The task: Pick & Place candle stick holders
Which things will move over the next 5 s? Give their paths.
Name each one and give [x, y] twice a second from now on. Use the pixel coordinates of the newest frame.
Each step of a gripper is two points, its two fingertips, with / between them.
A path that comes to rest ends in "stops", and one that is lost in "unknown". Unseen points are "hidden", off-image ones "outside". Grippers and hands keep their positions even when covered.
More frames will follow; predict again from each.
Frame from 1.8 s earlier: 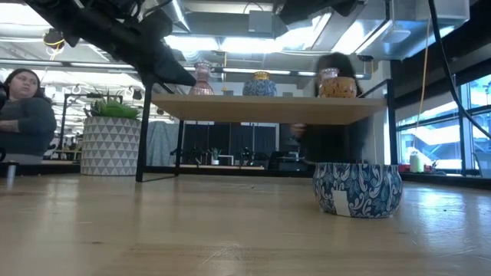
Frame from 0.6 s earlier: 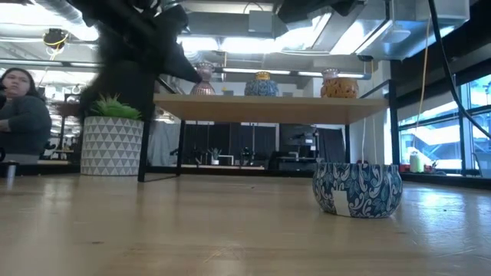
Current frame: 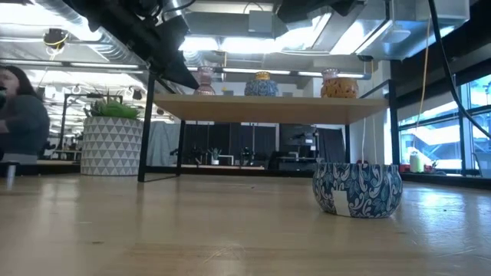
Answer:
robot's left gripper: [197, 87]/[197, 87] [199, 84]/[199, 84] [204, 88]/[204, 88] [187, 43]/[187, 43] [146, 12]/[146, 12] [141, 31]/[141, 31] [169, 63]/[169, 63] [168, 75]/[168, 75] [172, 74]/[172, 74] [222, 75]/[205, 64] [304, 98]/[308, 105]
robot's right gripper: [280, 20]/[281, 20] [279, 26]/[279, 27] [276, 31]/[277, 31] [297, 9]/[296, 10] outside outside outside outside outside outside outside

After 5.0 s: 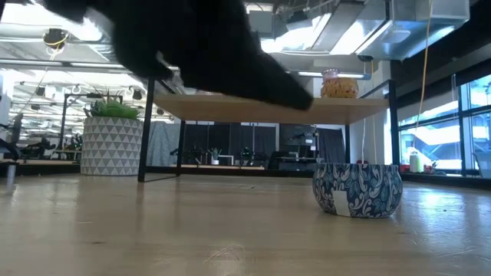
blue paisley candle holder with white label: [357, 190] [357, 190] [338, 189] [312, 187] [285, 184] [259, 182] [247, 183] [236, 184] [229, 183] [222, 182] [198, 48]
robot's left gripper: [304, 98]/[308, 105] [298, 140]/[291, 139] [284, 153]/[267, 161] [259, 174]/[248, 194] [276, 164]/[265, 171] [266, 178]/[252, 186] [265, 180]/[249, 189] [258, 187]/[241, 201] [265, 200]/[250, 219] [249, 199]/[234, 212] [217, 70]/[207, 64]
robot's right gripper: outside [463, 219]/[475, 210] [383, 211]/[397, 199] [289, 214]/[307, 198] [279, 212]/[298, 197] [275, 207]/[293, 192] [271, 200]/[290, 187] [254, 192]/[275, 181] [255, 195]/[276, 183] [268, 197]/[287, 185] [287, 198]/[303, 185]

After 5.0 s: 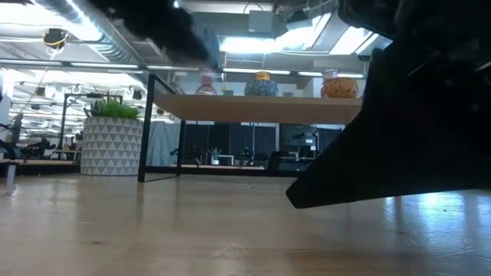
blue paisley candle holder with white label: [198, 48] [199, 64] [202, 76] [203, 85] stops
robot's left gripper: [217, 70]/[207, 64] [209, 74]/[214, 67] [209, 98]/[218, 96] [208, 98]/[217, 97] [200, 76]/[210, 74] [187, 23]/outside [144, 40]/[113, 9] [152, 33]/outside [153, 31]/outside [161, 39]/[139, 14] [160, 43]/[138, 20]
robot's right gripper: [287, 198]/[303, 185] [279, 191]/[295, 180] [281, 192]/[296, 180] [280, 191]/[295, 180] [279, 191]/[295, 179] [273, 185]/[291, 176] [233, 124]/[258, 126] outside outside outside outside

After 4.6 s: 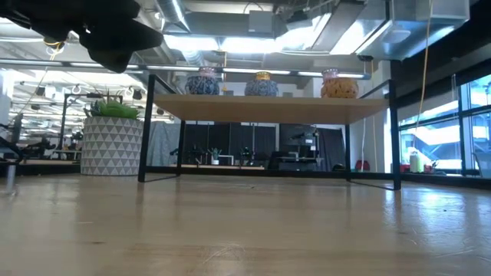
robot's left gripper: [161, 39]/[139, 15] [160, 43]/[138, 20] [162, 44]/[142, 22] [162, 45]/[142, 24] [162, 46]/[142, 24] [167, 50]/[148, 31] [167, 51]/[149, 32] [162, 52]/[142, 33] [163, 54]/[144, 35] stops
robot's right gripper: outside outside outside outside outside outside outside outside [383, 52]/[382, 53] [359, 15]/[360, 15] [373, 61]/[373, 61]

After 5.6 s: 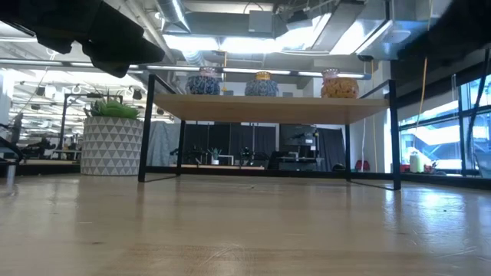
blue paisley candle holder with white label: [203, 87] [203, 87] [203, 87] [203, 87] [201, 87] [193, 86] [183, 85] [181, 84] [181, 84] [181, 84] [188, 83]
pink ribbed glass candlestick holder: [206, 84] [206, 84] [206, 84] [206, 84] [206, 84] [200, 84] [193, 83] [192, 83] [192, 83] [192, 83] [197, 81]
wooden shelf with black metal frame: [270, 123] [270, 123] [270, 123] [270, 123] [268, 123] [260, 122] [250, 121] [249, 121] [249, 121] [249, 121] [256, 121]
blue patterned round candle holder: [262, 89] [262, 89] [262, 89] [262, 89] [260, 89] [251, 88] [241, 86] [239, 86] [239, 86] [239, 86] [248, 85]
yellow glass candlestick holder: [262, 86] [262, 86] [262, 86] [262, 86] [261, 86] [256, 85] [250, 84] [249, 84] [249, 84] [249, 84] [255, 83]
orange patterned round candle holder: [340, 89] [340, 89] [340, 89] [340, 89] [338, 89] [330, 86] [321, 83] [319, 83] [319, 83] [319, 83] [330, 83]
pale pink glass candlestick holder: [331, 85] [331, 85] [331, 85] [331, 85] [329, 85] [325, 83] [319, 80] [318, 80] [318, 80] [318, 80] [325, 80]
robot's left gripper: [162, 55]/[143, 38] [162, 56]/[142, 39] [170, 61]/[155, 45] [204, 56]/[198, 44] [188, 41]/[188, 40] [135, 24]/[135, 24] [134, 4]/[134, 4] [126, 58]/[126, 58] [114, 64]/[114, 64] [123, 84]/[123, 84] [139, 93]/[139, 93]
robot's right gripper: [397, 53]/[397, 53] [442, 10]/[442, 10] [435, 20]/[435, 20] [394, 39]/[393, 39] [388, 46]/[388, 46] stops

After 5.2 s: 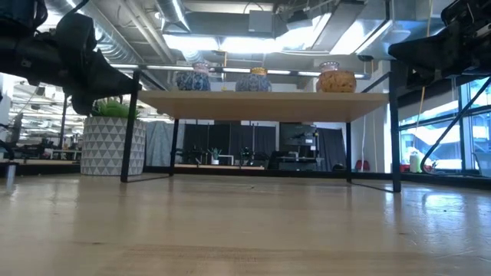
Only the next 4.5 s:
blue paisley candle holder with white label: [193, 82] [196, 79] [197, 76] [204, 70] [209, 69] [208, 70] [208, 71] [208, 74] [209, 77] [209, 79]
pink ribbed glass candlestick holder: [200, 81] [201, 78] [200, 76] [202, 71] [202, 70] [202, 70] [203, 71] [205, 74] [207, 76] [209, 77]
wooden shelf with black metal frame: [262, 120] [265, 119] [267, 118] [272, 116] [272, 116] [272, 116] [272, 117] stops
blue patterned round candle holder: [253, 84] [258, 83] [261, 81] [270, 77] [274, 78] [273, 78] [273, 79] [272, 80] stops
yellow glass candlestick holder: [259, 83] [260, 81] [260, 79] [264, 76] [265, 75] [265, 76] [266, 76] [267, 78] stops
orange patterned round candle holder: [338, 84] [343, 83] [348, 82] [357, 81] [358, 81] [358, 81] [357, 81] [355, 82] stops
pale pink glass candlestick holder: [329, 81] [332, 80] [334, 80] [338, 79] stops
robot's left gripper: [141, 91]/[141, 91] [141, 84]/[141, 84] [143, 79]/[143, 79] [141, 53]/[141, 53] [125, 29]/[125, 29] [141, 56]/[141, 56] [162, 74]/[162, 74] [167, 79]/[167, 79] [163, 64]/[163, 64] [119, 28]/[119, 28]

